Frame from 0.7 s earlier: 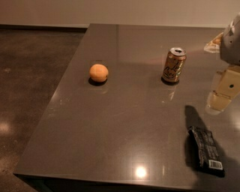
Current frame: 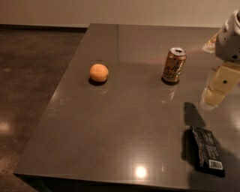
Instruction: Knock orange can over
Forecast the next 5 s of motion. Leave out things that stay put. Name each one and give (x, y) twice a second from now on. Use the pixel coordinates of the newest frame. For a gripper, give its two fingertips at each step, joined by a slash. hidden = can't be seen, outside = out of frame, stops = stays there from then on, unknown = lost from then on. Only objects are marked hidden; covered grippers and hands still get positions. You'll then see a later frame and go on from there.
orange LaCroix can: (174, 65) (174, 65) (174, 65) (174, 65) (174, 65) (174, 65) (174, 65) (174, 64) (176, 59) (175, 57) (171, 63)
robot gripper: (206, 107)/(204, 48) (192, 93)/(201, 46) (183, 84)/(197, 48) (177, 78)/(192, 51) (172, 75)/(186, 52) (167, 74)/(180, 53) (168, 70)/(176, 55) (170, 65)/(174, 56) (171, 60)/(175, 52) (170, 59)/(173, 51) (166, 65)/(169, 56)

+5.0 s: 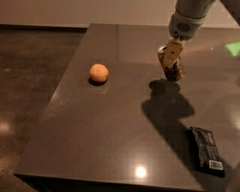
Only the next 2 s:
orange LaCroix can: (171, 63) (165, 67) (160, 72) (150, 76) (128, 85)
robot gripper: (166, 65)/(169, 56) (162, 70)/(164, 61) (157, 75)/(159, 65) (156, 81)/(156, 67) (156, 91)/(152, 68)

